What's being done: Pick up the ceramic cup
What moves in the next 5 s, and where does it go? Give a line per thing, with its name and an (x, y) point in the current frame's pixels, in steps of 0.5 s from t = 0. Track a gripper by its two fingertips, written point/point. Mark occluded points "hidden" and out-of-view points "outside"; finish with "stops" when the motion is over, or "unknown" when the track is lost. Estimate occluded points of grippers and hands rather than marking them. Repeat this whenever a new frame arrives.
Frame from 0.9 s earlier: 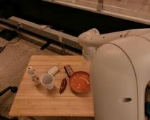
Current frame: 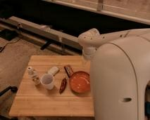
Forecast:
white ceramic cup: (48, 81) (48, 81) (48, 81) (48, 81) (48, 81) (48, 81) (48, 81) (47, 82) hidden hidden (52, 80)
robot gripper: (84, 65)/(94, 63) (84, 65)/(94, 63) (84, 65)/(94, 63) (82, 66)/(92, 63) (71, 70)/(82, 66) (54, 77)/(65, 72) (47, 82)/(54, 74) (47, 82)/(51, 75) (47, 81)/(50, 77) (49, 80)/(50, 77) (53, 77)/(54, 75)

